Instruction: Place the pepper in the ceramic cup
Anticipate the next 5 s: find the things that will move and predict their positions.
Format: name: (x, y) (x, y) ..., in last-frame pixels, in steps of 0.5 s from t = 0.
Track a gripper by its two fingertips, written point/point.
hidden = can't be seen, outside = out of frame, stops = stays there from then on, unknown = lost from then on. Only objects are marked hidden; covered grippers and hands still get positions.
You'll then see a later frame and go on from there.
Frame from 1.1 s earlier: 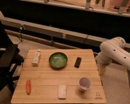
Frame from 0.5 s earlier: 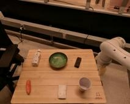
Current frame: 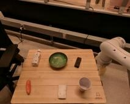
robot's right gripper: (100, 75)/(97, 60) (100, 75)/(97, 60) (100, 75)/(96, 60) (99, 74)/(95, 60) (98, 74)/(94, 59) (96, 73)/(92, 59) (95, 73)/(91, 59) (93, 73)/(89, 58) (91, 73)/(85, 59) (86, 73)/(78, 60) (82, 73)/(71, 61)

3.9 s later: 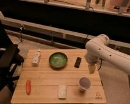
robot's right gripper: (91, 73)/(85, 59) (87, 73)/(80, 59) (83, 73)/(74, 60) (75, 73)/(63, 62) (70, 73)/(56, 65) (63, 73)/(49, 66) (57, 73)/(42, 68) (55, 74)/(39, 69) (52, 74)/(37, 70) (50, 75)/(35, 71) (47, 75)/(32, 73)

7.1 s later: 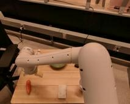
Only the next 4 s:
robot's right gripper: (42, 77)/(26, 76) (41, 78)/(25, 77) (40, 78)/(25, 78) (40, 79)/(25, 78) (39, 80)/(25, 79) (39, 80)/(25, 79) (38, 81)/(24, 80) stops

